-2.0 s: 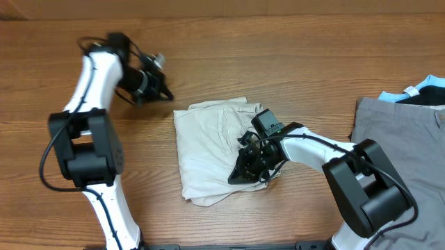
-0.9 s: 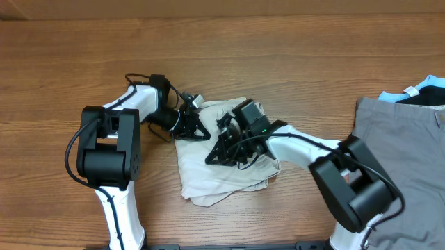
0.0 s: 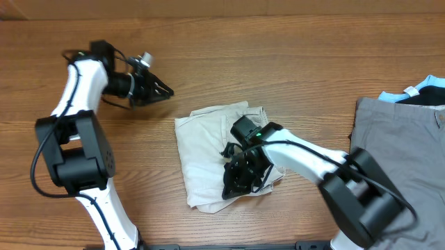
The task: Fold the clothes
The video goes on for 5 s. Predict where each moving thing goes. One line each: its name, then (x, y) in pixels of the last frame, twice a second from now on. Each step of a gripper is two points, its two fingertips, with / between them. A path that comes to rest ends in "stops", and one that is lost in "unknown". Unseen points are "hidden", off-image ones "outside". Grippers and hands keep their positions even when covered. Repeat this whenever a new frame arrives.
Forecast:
beige folded shorts: (225, 156) (225, 156) (225, 156) (232, 148) (262, 109) (262, 109) (265, 113) (274, 130) stops
robot's left gripper: (169, 93)/(172, 90) (163, 104)/(168, 98) (134, 111)/(154, 111) (141, 111)/(163, 111) (162, 100)/(187, 102) (170, 111)/(189, 109) (167, 117)/(186, 115) (164, 107)/(190, 105) (193, 112)/(218, 109) (212, 120)/(236, 116) (235, 122)/(257, 117)
robot's right gripper: (225, 198)/(225, 198) (224, 153)/(246, 147) (249, 173)/(249, 173) (260, 162)/(260, 162) (293, 120)/(293, 120) (263, 110)/(263, 110) (245, 144)/(245, 144) (279, 167)/(279, 167) (269, 130)/(269, 130) (273, 147)/(273, 147) (272, 146)/(272, 146)

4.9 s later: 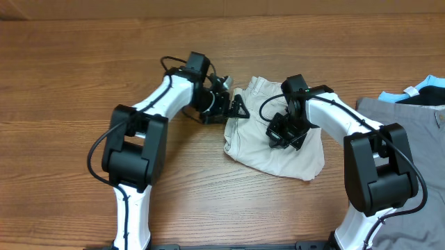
beige folded shorts: (275, 130) (277, 131) (219, 112) (162, 94) (118, 81) (95, 78) (77, 76) (82, 82) (86, 87) (88, 90) (88, 90)
robot's left gripper: (228, 121)/(250, 115) (250, 127)/(260, 124) (240, 131)/(241, 131) (157, 72)/(158, 72) (95, 111)/(95, 110) (63, 115)/(63, 114) (85, 100)/(85, 99) (89, 108)/(89, 106) (81, 126)/(77, 99) (77, 138)/(80, 107) (34, 110)/(58, 85)
robot's right gripper: (272, 146)/(272, 146) (272, 146)/(272, 146) (279, 149)/(279, 149) (291, 135)/(291, 135) (290, 135)/(290, 135) (290, 136)/(290, 136) (290, 136)/(290, 136) (290, 136)/(290, 136) (289, 132)/(289, 132) stops

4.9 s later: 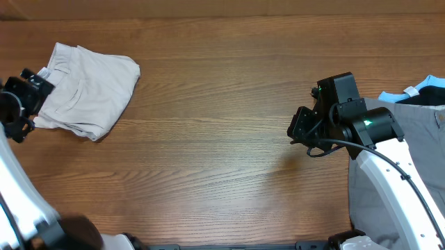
beige folded shorts: (88, 90) (88, 90) (86, 92) (91, 92) (97, 94) (99, 95) (96, 97) (90, 103) stops
robot's left gripper: (35, 121)/(55, 87) (64, 92)/(65, 92) (97, 120)/(97, 120) (103, 117)/(103, 117) (109, 116)/(118, 113) (63, 110)/(63, 110) (73, 128)/(73, 128) (64, 124)/(80, 112) (69, 79)/(104, 75) (102, 124)/(149, 133) (104, 119)/(150, 127)
robot's right gripper: (289, 132)/(289, 132) (289, 130)/(289, 130) (290, 129)/(290, 129) (291, 129)/(291, 129) (291, 128)/(291, 128) (291, 129)/(291, 129) (291, 129)/(291, 129) (291, 132)/(293, 132) (306, 98)/(312, 99) (319, 127)/(358, 122) (317, 131)/(356, 126)

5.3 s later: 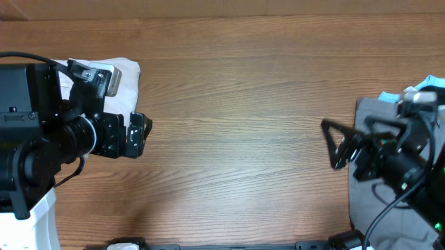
robot's left gripper: (105, 117)/(151, 125) (106, 115)/(151, 122) (106, 115)/(151, 122) (106, 115)/(151, 122) (106, 115)/(151, 122) (106, 115)/(151, 122) (118, 74)/(161, 86) (136, 122)/(174, 138) (144, 149)/(179, 165) (150, 152)/(183, 168) (150, 152)/(183, 168)
robot's right gripper: (324, 122)/(365, 119) (330, 130)/(372, 127) (316, 146)/(352, 144) (310, 148)/(344, 143) stops

